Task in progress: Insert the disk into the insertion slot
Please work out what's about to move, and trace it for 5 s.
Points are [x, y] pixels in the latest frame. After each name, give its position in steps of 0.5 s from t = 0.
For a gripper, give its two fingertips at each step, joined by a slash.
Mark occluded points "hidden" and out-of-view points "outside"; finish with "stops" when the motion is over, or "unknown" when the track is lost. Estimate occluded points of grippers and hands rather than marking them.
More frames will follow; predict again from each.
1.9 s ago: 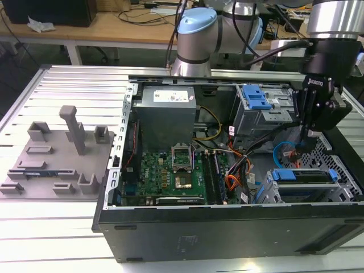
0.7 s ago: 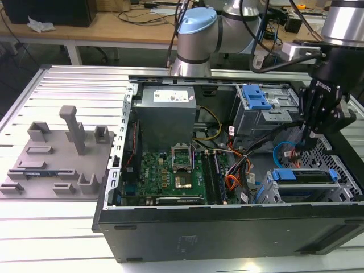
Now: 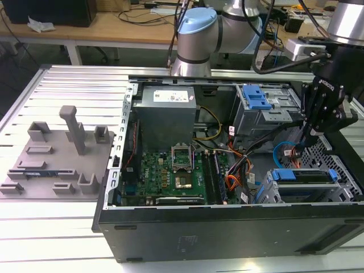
red and orange power cable: [295, 155] [296, 155] [298, 156] [299, 157] [299, 157] [299, 156] [299, 156] [299, 157] [300, 157] stops
gripper: [307, 141]/[308, 143] [308, 144]/[310, 146] [313, 154]/[315, 156] [314, 156]/[316, 159] [313, 152]/[315, 155] [314, 151]/[315, 154] [315, 152]/[317, 154] [316, 152]/[317, 155] [317, 155]/[319, 157] [319, 158]/[321, 161] [320, 160]/[322, 163]

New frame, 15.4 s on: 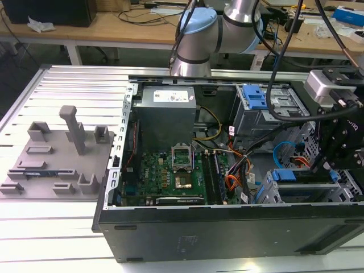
gripper: [318, 170]/[320, 173] [318, 167]/[322, 174] [322, 155]/[332, 170] [324, 153]/[334, 168] [324, 153]/[334, 168] [324, 153]/[334, 168] [323, 151]/[334, 166] [323, 147]/[333, 162] [319, 142]/[330, 155] [319, 140]/[331, 151] [312, 139]/[323, 149]

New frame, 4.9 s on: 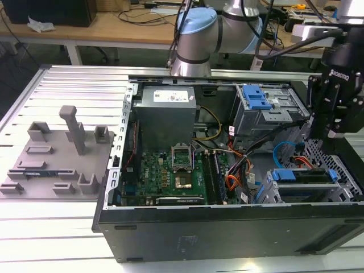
gripper: [314, 139]/[325, 149] [308, 139]/[319, 149] [310, 140]/[323, 150] [298, 140]/[311, 150] [297, 141]/[310, 151] [296, 142]/[308, 151] [296, 143]/[306, 149] [297, 144]/[304, 149] [297, 145]/[304, 149] [300, 146]/[302, 148] [300, 147]/[303, 148]

